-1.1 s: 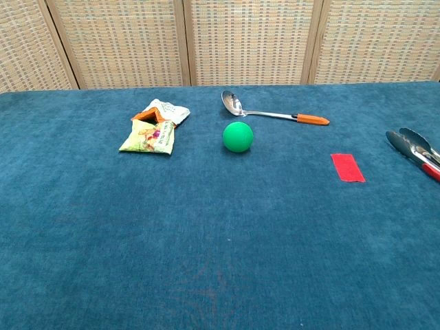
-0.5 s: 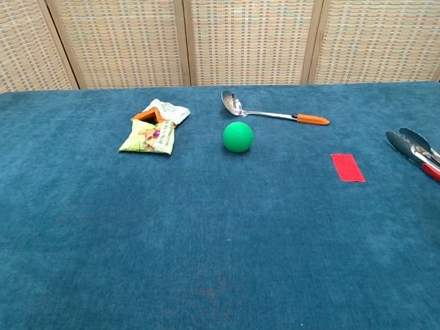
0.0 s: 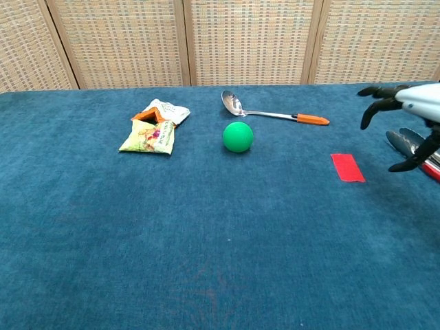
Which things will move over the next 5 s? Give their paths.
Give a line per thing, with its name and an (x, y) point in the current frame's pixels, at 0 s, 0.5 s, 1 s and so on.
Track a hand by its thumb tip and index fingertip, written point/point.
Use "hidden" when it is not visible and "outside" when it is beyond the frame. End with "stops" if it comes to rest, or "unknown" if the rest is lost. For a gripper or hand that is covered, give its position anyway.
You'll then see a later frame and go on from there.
red piece of tape: (348, 168) (348, 168) (348, 168) (348, 164) (347, 163) (347, 164) (347, 164) (344, 144) (346, 113) (364, 118) (379, 149)
five-fingered robot hand: (390, 170)/(363, 128) (362, 180)/(340, 145) (350, 183)/(331, 150) (351, 171)/(334, 141) (353, 160)/(338, 130) (357, 168)/(348, 147) (359, 171)/(359, 162) (357, 147)/(356, 142) (363, 101)/(358, 96) (372, 69)/(369, 63) outside

